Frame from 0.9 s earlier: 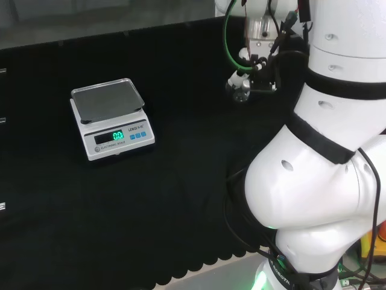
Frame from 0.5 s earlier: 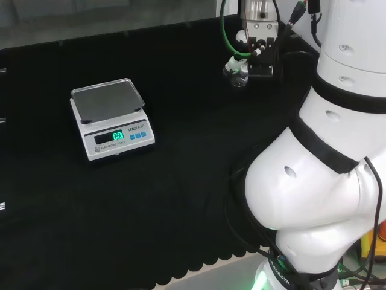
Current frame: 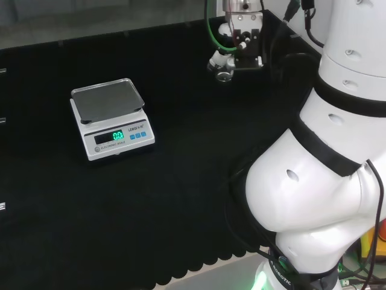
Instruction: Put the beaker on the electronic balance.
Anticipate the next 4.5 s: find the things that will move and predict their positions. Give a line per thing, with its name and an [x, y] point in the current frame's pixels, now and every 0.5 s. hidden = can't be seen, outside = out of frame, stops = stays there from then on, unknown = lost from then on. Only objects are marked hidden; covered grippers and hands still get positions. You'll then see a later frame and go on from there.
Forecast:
small clear glass beaker: [225, 68] [194, 58] [167, 56] [148, 65] [128, 74] [113, 82] [106, 89] [105, 94] stops
robot's hand: [223, 63] [191, 51] [163, 49] [139, 55] [120, 66] [108, 76] [99, 83] [98, 90] stops

